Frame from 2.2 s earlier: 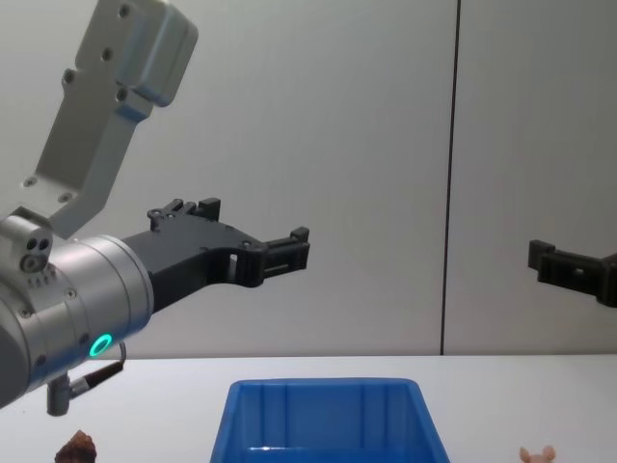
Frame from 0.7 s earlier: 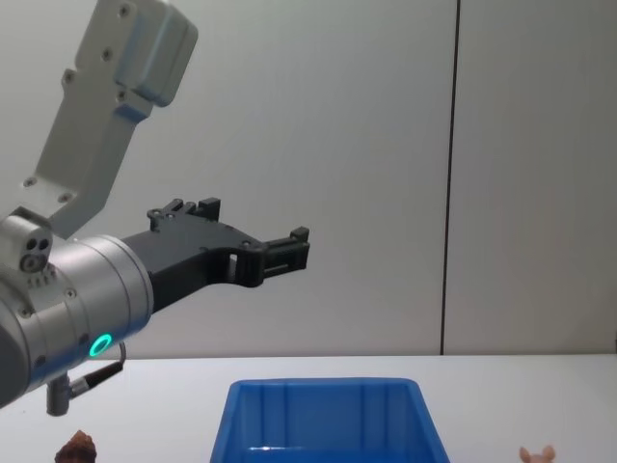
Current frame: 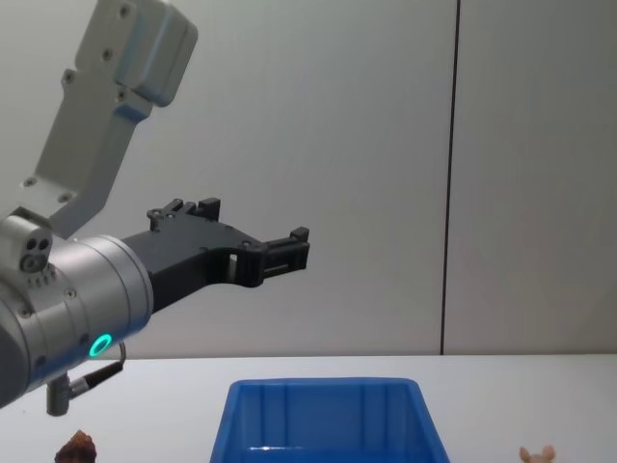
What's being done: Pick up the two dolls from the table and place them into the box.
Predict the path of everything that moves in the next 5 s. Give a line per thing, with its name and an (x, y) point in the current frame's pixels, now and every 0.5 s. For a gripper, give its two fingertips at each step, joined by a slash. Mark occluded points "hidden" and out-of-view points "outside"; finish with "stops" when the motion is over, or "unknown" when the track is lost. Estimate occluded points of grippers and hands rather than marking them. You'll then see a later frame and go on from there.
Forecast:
blue toy duck: hidden hidden hidden hidden hidden (533, 351) (423, 375) hidden (324, 454) stops
right gripper: outside outside outside outside outside (516, 371)/(553, 357) (406, 399)/(443, 378) (375, 406)/(425, 364) (417, 387)/(479, 343) (499, 412)/(563, 374) (538, 458)/(602, 428)

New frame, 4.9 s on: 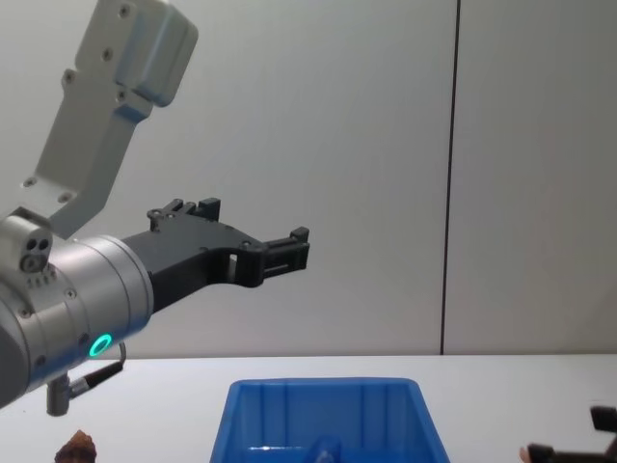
pink toy pig: (537, 457) (537, 457) (535, 457) (533, 452) (502, 405) (449, 351) hidden hidden hidden hidden hidden
left gripper: (210, 206)/(301, 236) (210, 206)/(301, 236) (210, 206)/(301, 236) (210, 206)/(301, 236) (210, 206)/(301, 236) (210, 206)/(301, 236) (210, 206)/(301, 236) (202, 212)/(294, 242) (163, 239)/(259, 269) (125, 266)/(224, 296) (75, 319)/(178, 347)
right gripper: (538, 456)/(602, 418) (540, 461)/(603, 460) outside outside (503, 417)/(532, 400) (430, 365)/(461, 344) (368, 390)/(416, 356) (399, 382)/(462, 339) (448, 384)/(509, 344) (496, 386)/(556, 348) (527, 387)/(585, 350)

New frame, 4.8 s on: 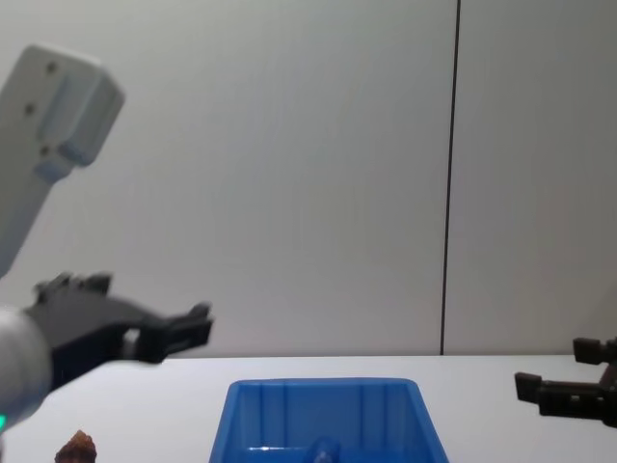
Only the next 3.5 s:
brown toy lion: (76, 450) (76, 450) (76, 450) (76, 450) (78, 450) (88, 446) (117, 393) (201, 317)
left gripper: (101, 283)/(202, 313) (36, 374)/(140, 399) (6, 433)/(110, 451) outside outside outside (89, 390)/(124, 404) (166, 329)/(200, 346)

